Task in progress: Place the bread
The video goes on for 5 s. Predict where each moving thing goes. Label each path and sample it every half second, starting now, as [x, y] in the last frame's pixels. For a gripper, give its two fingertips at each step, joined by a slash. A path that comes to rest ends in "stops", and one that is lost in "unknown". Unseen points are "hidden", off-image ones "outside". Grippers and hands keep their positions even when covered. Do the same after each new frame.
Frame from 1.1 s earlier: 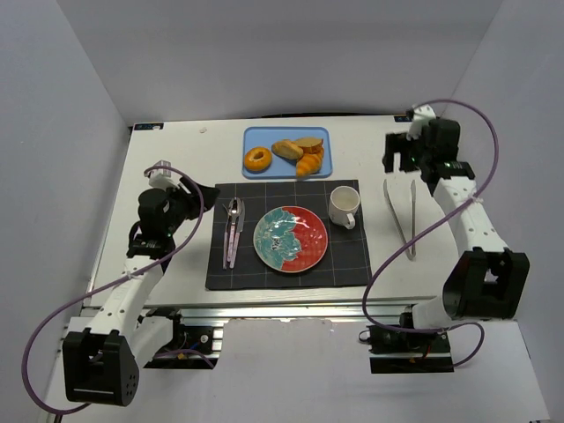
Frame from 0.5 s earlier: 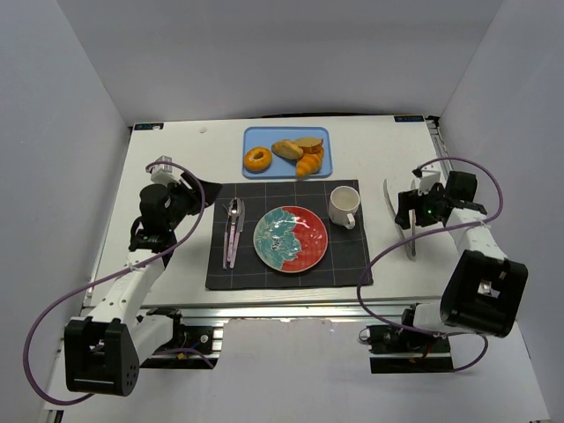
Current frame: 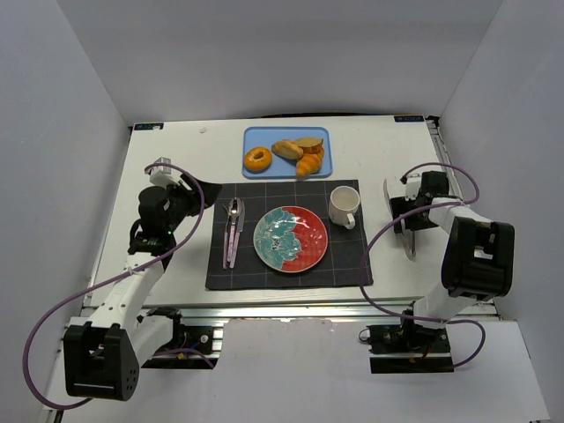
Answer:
metal tongs: [404, 219] [400, 214] [329, 142] [299, 155] [288, 163] [286, 165] [288, 166] [309, 198] [325, 236] [346, 221] [396, 181]
orange bagel: [257, 159] [257, 159] [257, 159] [257, 159] [257, 159] [256, 158] [256, 158] [271, 192] [287, 230] stops
robot's right gripper: [396, 230]/[419, 226] [400, 223]/[401, 223] [341, 153]/[347, 144] [300, 168]/[301, 156] [296, 169]/[295, 157] [294, 168]/[293, 155] [293, 166]/[293, 161] [320, 194]/[321, 187] [339, 241]/[338, 229] [339, 234]/[340, 221] [398, 189]/[401, 188]

